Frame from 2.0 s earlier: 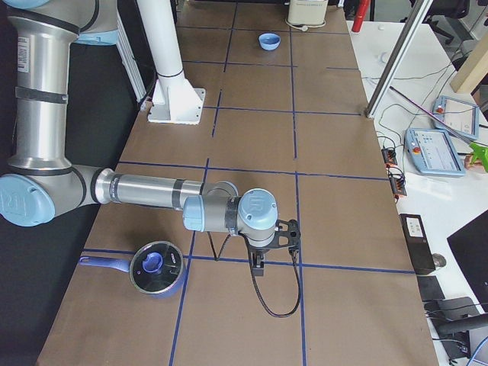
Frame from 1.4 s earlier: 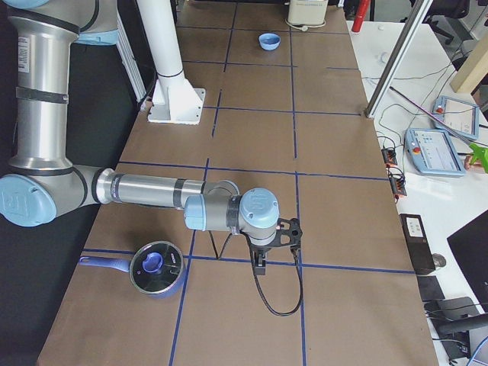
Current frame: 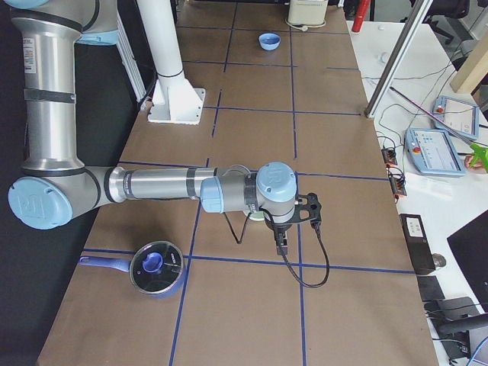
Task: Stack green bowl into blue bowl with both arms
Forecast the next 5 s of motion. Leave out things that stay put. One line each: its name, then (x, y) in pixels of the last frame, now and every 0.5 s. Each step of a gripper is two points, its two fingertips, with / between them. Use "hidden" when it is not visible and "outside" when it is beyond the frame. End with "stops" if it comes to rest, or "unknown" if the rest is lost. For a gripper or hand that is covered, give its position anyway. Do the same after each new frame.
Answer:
blue bowl: (269, 41) (269, 41) (269, 41) (269, 41) (269, 41) (271, 45) (276, 55) (280, 64) (274, 81) (264, 96) (260, 100)
robot's left gripper: (276, 0)/(275, 5) (271, 16)/(270, 20) (268, 32)/(269, 37) (267, 37)/(268, 41) (266, 40)/(267, 43) (266, 43)/(266, 43) (271, 43)/(271, 44) (279, 56)/(279, 56) (270, 82)/(270, 82) (257, 96)/(257, 96) (254, 97)/(255, 98)

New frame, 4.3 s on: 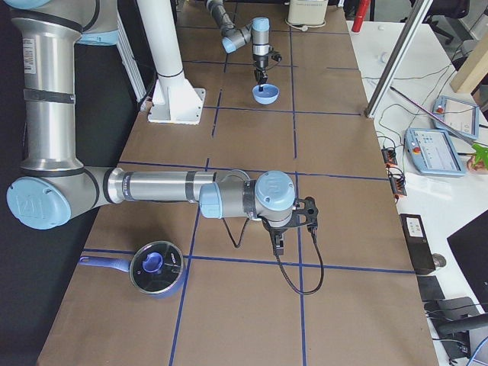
blue bowl: (265, 94) (262, 98) (258, 102) stops
green bowl: (258, 205) (258, 205) (258, 205) (258, 205) (258, 205) (258, 205) (258, 205) (260, 190) (264, 170) (272, 134) (271, 107)
robot's left gripper: (261, 92)/(261, 93) (254, 98)/(254, 98) (256, 92)/(259, 95) (266, 70)/(273, 73) (269, 53)/(276, 55) (269, 44)/(275, 46) (269, 42)/(274, 44) (268, 43)/(273, 45) (270, 40)/(271, 43) (274, 34)/(275, 39) (280, 19)/(279, 27)
robot's right gripper: (276, 219)/(278, 247) (276, 219)/(278, 247) (276, 218)/(278, 246) (276, 211)/(276, 237) (268, 204)/(266, 227) (262, 206)/(260, 228) (259, 207)/(257, 227) (258, 213)/(258, 215) (264, 182)/(264, 183) (272, 149)/(272, 150) (274, 124)/(274, 125)

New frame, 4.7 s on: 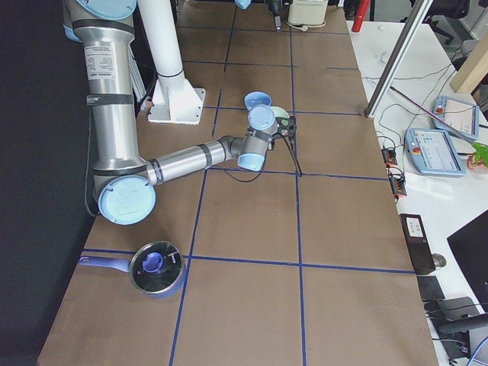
green bowl: (275, 119) (268, 99) (261, 84) (257, 84) (258, 89) (258, 92) hidden hidden hidden hidden (258, 101)
robot's left gripper: (277, 29)/(278, 35) (281, 12)/(278, 21) (280, 9)/(277, 19) (280, 10)/(277, 19) (280, 10)/(277, 19) (280, 10)/(277, 19) (280, 10)/(277, 19) (279, 8)/(276, 17) outside/(274, 6) outside/(270, 0) outside/(268, 1)
robot's right gripper: (273, 137)/(273, 138) (271, 114)/(271, 115) (259, 99)/(259, 100) (255, 100)/(255, 100) (257, 100)/(257, 101) (258, 98)/(258, 103) (260, 91)/(259, 107) (270, 95)/(269, 112) (285, 119)/(289, 135) (288, 160)/(296, 179) (272, 193)/(277, 216)

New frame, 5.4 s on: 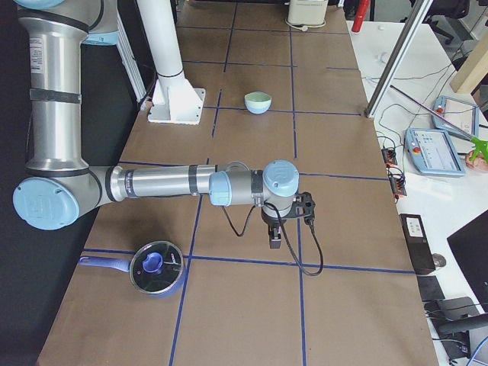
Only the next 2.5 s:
robot's right gripper: (270, 217)/(273, 243) (266, 232)/(266, 260) stops

